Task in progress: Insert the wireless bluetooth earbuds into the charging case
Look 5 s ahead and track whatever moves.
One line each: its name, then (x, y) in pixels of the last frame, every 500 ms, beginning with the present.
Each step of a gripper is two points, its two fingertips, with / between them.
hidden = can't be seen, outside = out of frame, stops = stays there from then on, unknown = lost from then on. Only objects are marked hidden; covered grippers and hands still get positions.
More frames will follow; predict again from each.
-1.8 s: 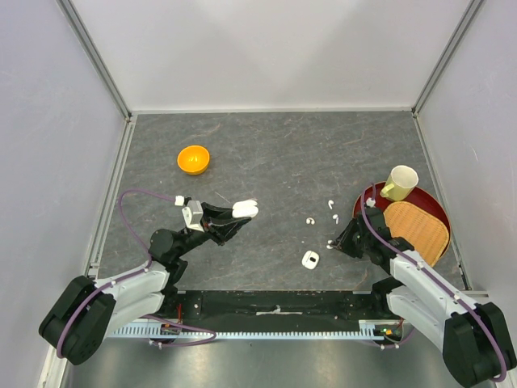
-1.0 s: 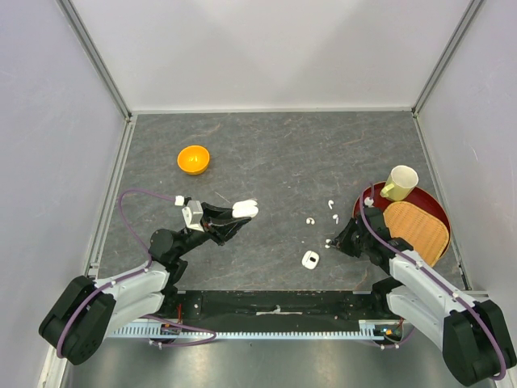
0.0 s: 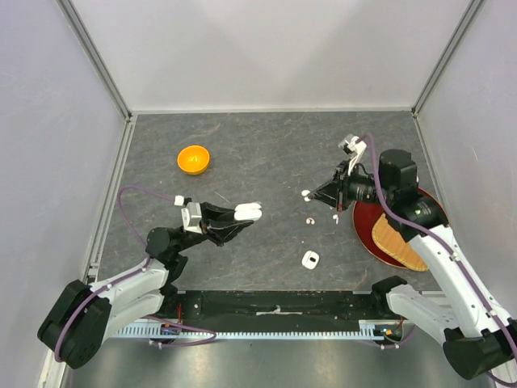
white oval charging case: (248, 212) (254, 218) (254, 222) (254, 223) (254, 223) (254, 222) (254, 222) (254, 222) (253, 217) stops
white clip earbud: (306, 195) (276, 217) (263, 226) (262, 226) (261, 225) (261, 224) stops
robot's left gripper: (251, 213)/(253, 219) (258, 219)/(259, 225) (258, 224)/(258, 231) (258, 225)/(258, 232) (258, 225)/(258, 233) (258, 224)/(258, 231) (258, 224)/(258, 231) (258, 223)/(259, 230) (257, 219)/(258, 226) (257, 218)/(258, 225) (253, 219)/(254, 226)
robot's right gripper: (310, 194)/(310, 194) (278, 219)/(278, 219) (263, 224)/(263, 224) (264, 223)/(264, 223) (265, 221)/(265, 221) (264, 222)/(264, 222) (264, 223)/(264, 223) (263, 225)/(263, 225) (260, 228)/(264, 214) (282, 208)/(299, 181) (312, 178)/(336, 171)

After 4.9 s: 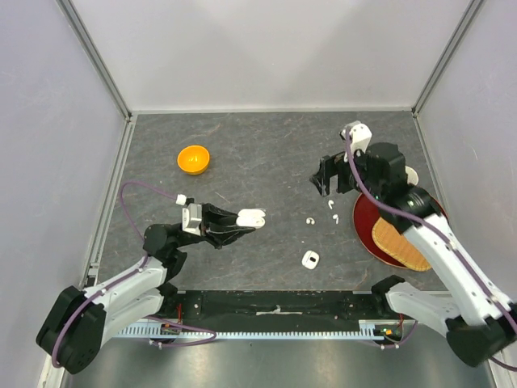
white clip earbud: (310, 221) (310, 221) (310, 221) (310, 221) (310, 221) (309, 221) (308, 222) (305, 228) stops
robot's right gripper: (311, 177)/(336, 166) (316, 196)/(333, 194) (314, 210)/(322, 210) (310, 215)/(318, 215) (309, 217)/(316, 218) (308, 217)/(313, 217) (308, 219)/(310, 219) (303, 225)/(304, 225) (304, 225)/(306, 225) (301, 227)/(306, 226) (304, 226)/(312, 226)

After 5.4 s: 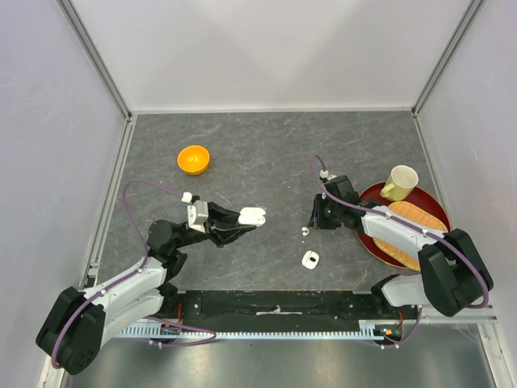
white oval charging case: (252, 217) (252, 217) (253, 217) (252, 216) (252, 214) (245, 208) (239, 202) stops
white clip earbud: (258, 221) (259, 221) (259, 221) (259, 220) (258, 218) (252, 211) (245, 203) (246, 202) (246, 201) (246, 201) hidden
white clip earbud: (305, 231) (304, 231) (304, 231) (303, 230) (302, 230) (295, 217) (274, 196) (247, 208) (241, 209) stops
robot's left gripper: (254, 218)/(256, 225) (255, 218)/(256, 225) (255, 218)/(256, 225) (254, 218)/(256, 224) (254, 216)/(256, 223) (246, 212)/(249, 217) (241, 203)/(245, 209) stops
robot's right gripper: (309, 225)/(313, 225) (306, 232)/(311, 233) (306, 230)/(310, 230) (303, 230)/(307, 230) (303, 230)/(303, 230) (302, 220)/(302, 220) (277, 197)/(277, 197) (245, 207)/(245, 207) stops

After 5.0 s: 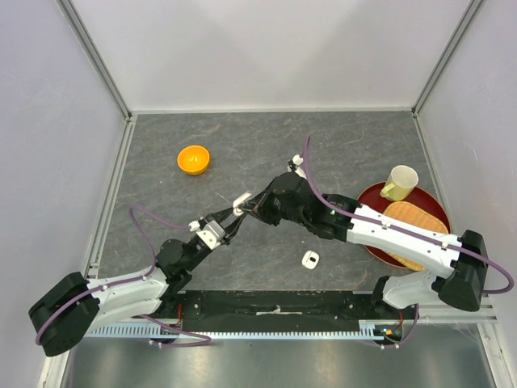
white oval charging case: (242, 204) (242, 204) (242, 204) (242, 203) (250, 211) (258, 219) (258, 221) (256, 220) (256, 215) (258, 199) (262, 194)
white clip earbud: hidden hidden hidden (246, 203) (256, 211) (264, 220) (265, 223) hidden hidden hidden hidden
white clip earbud: (239, 210) (238, 211) (238, 211) (239, 210) (246, 216) (252, 223) (253, 225) hidden hidden hidden hidden
robot's left gripper: (244, 204)/(249, 209) (243, 204)/(248, 209) (243, 204)/(248, 209) (242, 203)/(248, 208) (255, 213)/(259, 220) (260, 219)/(262, 227) (261, 222)/(263, 229) (257, 219)/(259, 226) (259, 219)/(261, 226) (258, 199)/(262, 204) (262, 197)/(266, 199)
robot's right gripper: (243, 207)/(243, 207) (242, 208)/(242, 208) (241, 206)/(244, 209) (250, 201)/(256, 205) (271, 182)/(288, 186) (268, 183)/(286, 183) (255, 196)/(273, 193) (252, 200)/(270, 198) (254, 211)/(270, 208) (277, 198)/(300, 202) (302, 193)/(325, 201)

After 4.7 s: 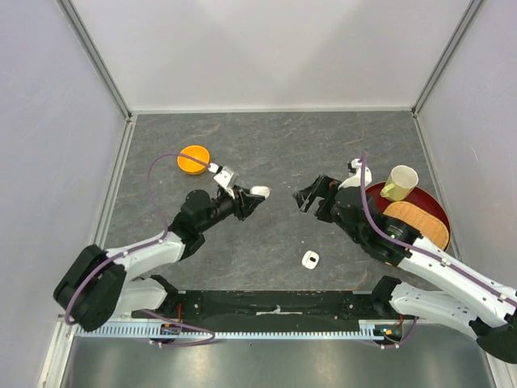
white oval charging case: (259, 192) (261, 196) (261, 200) stops
robot's left gripper: (260, 193)/(264, 196) (263, 198)/(267, 199) (263, 204)/(267, 204) (258, 205)/(269, 205) (246, 205)/(264, 204) (223, 193)/(244, 195) (206, 194)/(227, 193) (205, 192)/(227, 189) stops
robot's right gripper: (296, 193)/(318, 201) (299, 196)/(323, 203) (292, 204)/(316, 209) (289, 207)/(314, 212) (289, 207)/(313, 212) (296, 223)/(321, 231) (302, 235)/(323, 249) (302, 244)/(324, 256) (301, 250)/(321, 260) (301, 253)/(318, 261) (294, 251)/(305, 258)

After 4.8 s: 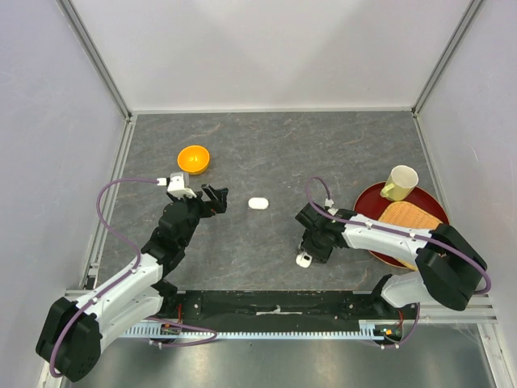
white square charging case: (304, 259) (301, 251) (298, 244) (299, 245) (299, 245) hidden hidden hidden hidden hidden hidden
robot's left gripper: (203, 192)/(225, 188) (203, 192)/(225, 188) (203, 192)/(226, 189) (203, 191)/(226, 189) (209, 193)/(232, 192) (213, 192)/(235, 192) (212, 193)/(234, 193) (211, 195)/(234, 194) (211, 194)/(234, 194) (211, 194)/(234, 194) (234, 188)/(253, 195)
robot's right gripper: (300, 253)/(312, 260) (296, 247)/(304, 256) (294, 229)/(306, 247) (295, 222)/(317, 224) (295, 242)/(319, 242) (291, 247)/(314, 246) (289, 247)/(308, 246) (291, 248)/(306, 248) (292, 247)/(306, 247) (290, 243)/(303, 241) (284, 230)/(295, 221)

